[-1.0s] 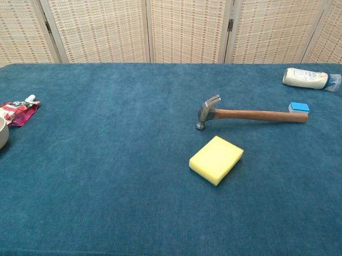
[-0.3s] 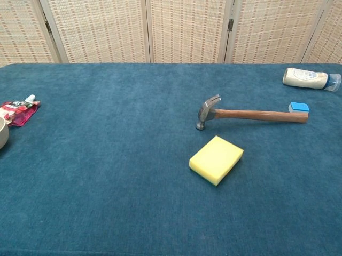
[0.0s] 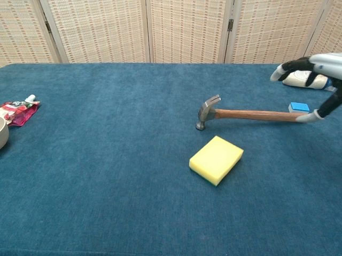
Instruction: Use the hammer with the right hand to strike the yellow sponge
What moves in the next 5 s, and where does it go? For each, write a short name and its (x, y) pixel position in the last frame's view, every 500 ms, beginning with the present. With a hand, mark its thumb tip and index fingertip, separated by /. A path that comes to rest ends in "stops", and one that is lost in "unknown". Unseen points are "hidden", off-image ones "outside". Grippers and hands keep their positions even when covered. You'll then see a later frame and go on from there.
claw hammer with wooden handle: (251, 114) (251, 114) (251, 114) (251, 114) (251, 114) (251, 114) (251, 112) (263, 98) (266, 95) (276, 105) (291, 110)
right robot hand: (297, 119)/(272, 79) (239, 119)/(225, 95) (234, 127)/(223, 106) (230, 124)/(224, 110) (229, 119)/(223, 106) (230, 117)/(226, 108) (229, 114)/(224, 106) (239, 105)/(234, 96) (240, 103)/(234, 93) (247, 116)/(238, 106) (262, 122)/(252, 111)

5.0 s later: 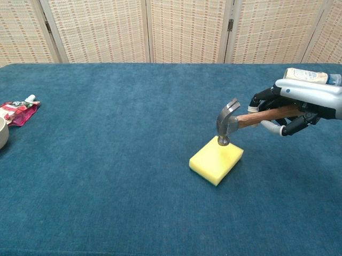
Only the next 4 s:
claw hammer with wooden handle: (291, 110) (287, 121) (288, 108) (284, 108) (284, 119) (283, 117) (276, 91) (237, 103) (228, 114)
right robot hand: (262, 122)/(252, 111) (259, 133)/(250, 123) (259, 118)/(249, 107) (255, 117)/(246, 106) (256, 129)/(247, 117) (256, 126)/(247, 114) (251, 94)/(245, 83) (214, 106)/(209, 97) (251, 95)/(237, 55)

